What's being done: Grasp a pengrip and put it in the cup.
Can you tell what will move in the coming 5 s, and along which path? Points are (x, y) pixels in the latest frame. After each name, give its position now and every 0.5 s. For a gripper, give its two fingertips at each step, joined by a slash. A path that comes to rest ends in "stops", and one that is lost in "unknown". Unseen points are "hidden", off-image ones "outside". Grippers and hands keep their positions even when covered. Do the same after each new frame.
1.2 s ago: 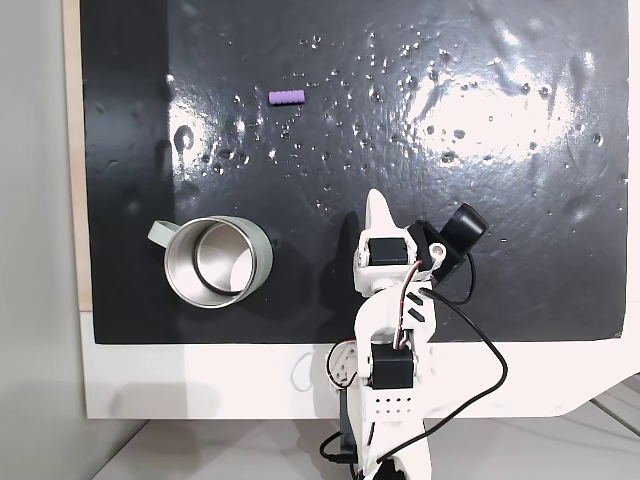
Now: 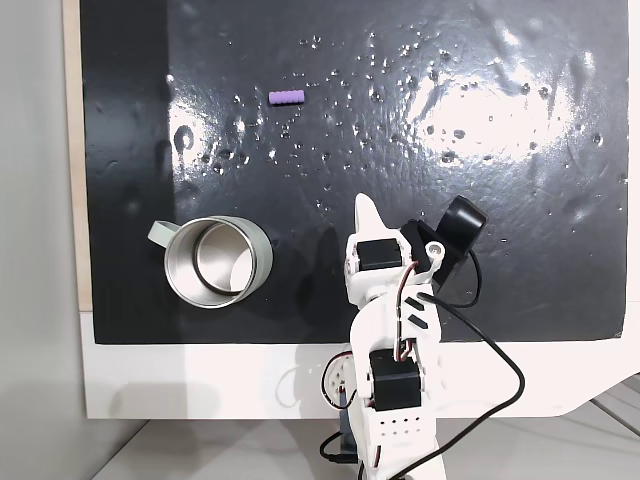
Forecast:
purple pen grip: (286, 97) (286, 97) (286, 97) (286, 97) hidden hidden hidden hidden (299, 64) (289, 78) hidden
gripper: (368, 197)/(368, 197) (355, 162)/(358, 141) (331, 136)/(337, 89) (308, 118)/(312, 71) (302, 98)/(305, 53) (295, 104)/(296, 64) (292, 112)/(292, 79) (291, 111)/(291, 109) (289, 82)/(289, 81) (318, 70)/(318, 68) (235, 154)/(234, 152)

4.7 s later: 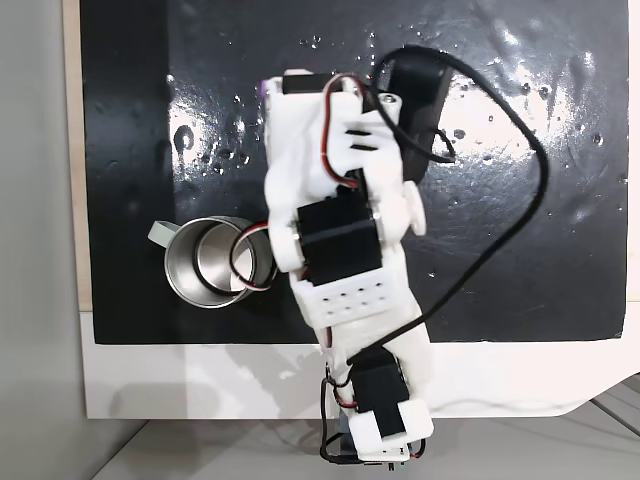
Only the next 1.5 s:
gripper: (291, 91)/(291, 89) (231, 194)/(230, 192) (226, 250)/(225, 249) (223, 263)/(207, 253)

